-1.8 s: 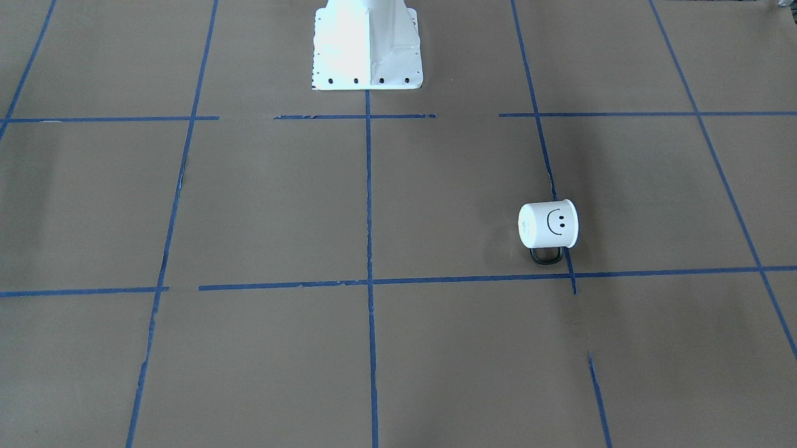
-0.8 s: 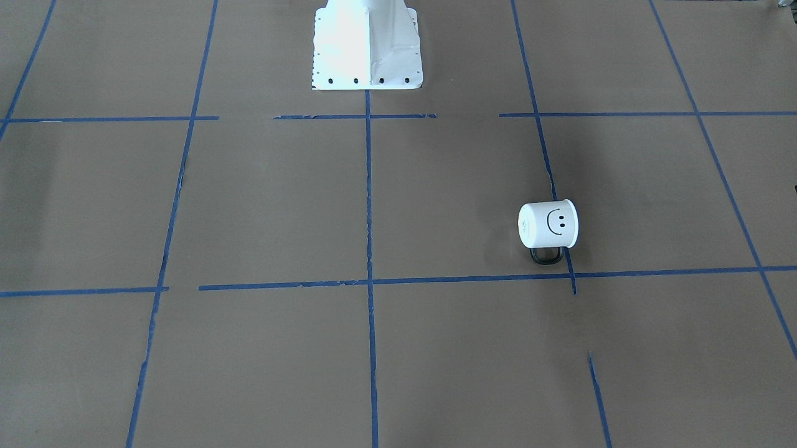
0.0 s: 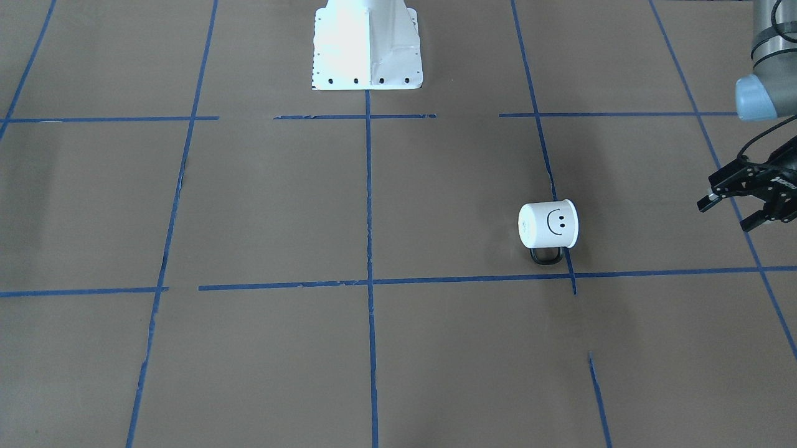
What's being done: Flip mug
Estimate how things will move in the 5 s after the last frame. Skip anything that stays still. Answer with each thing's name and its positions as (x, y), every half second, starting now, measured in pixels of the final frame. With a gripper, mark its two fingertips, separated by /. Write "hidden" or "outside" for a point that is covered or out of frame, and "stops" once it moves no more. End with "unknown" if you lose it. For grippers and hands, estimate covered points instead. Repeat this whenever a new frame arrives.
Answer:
white smiley mug with black handle: (548, 227) (548, 227) (548, 227) (548, 227) (548, 227) (548, 227) (548, 227) (535, 222) (511, 217) (476, 212) (441, 207)
robot's left gripper: (722, 229)/(684, 212) (669, 228)/(640, 216) (624, 223)/(606, 215) (596, 222)/(584, 216) (584, 223)/(576, 216) (570, 222)/(564, 215) (560, 224)/(554, 218) (542, 226)/(542, 225) (512, 210)/(511, 210) (476, 201)/(474, 202) (425, 207)/(422, 208)

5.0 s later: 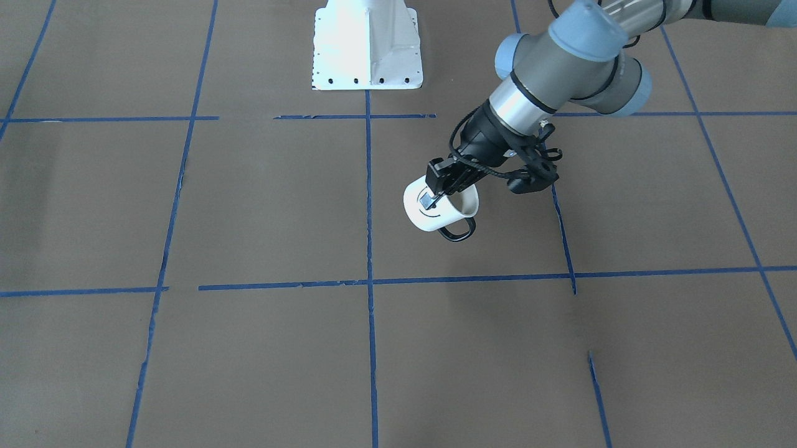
white smiley mug with black handle: (441, 207) (409, 213) (388, 217) (382, 211) (376, 204) (372, 201) stops
robot's left gripper: (425, 207)/(422, 208) (380, 212)/(377, 212) (367, 216)/(363, 216) (363, 207)/(360, 207) (356, 204)/(352, 204) (362, 203)/(339, 202) (369, 196)/(323, 194) (400, 198)/(348, 192) (523, 216)/(462, 203) (711, 237)/(639, 217) outside/(753, 215)

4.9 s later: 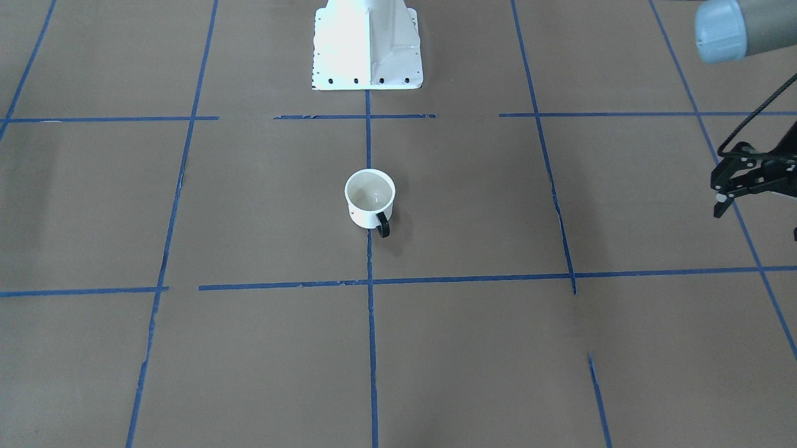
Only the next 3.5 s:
robot's left gripper: outside/(724, 215) outside outside outside outside outside stops

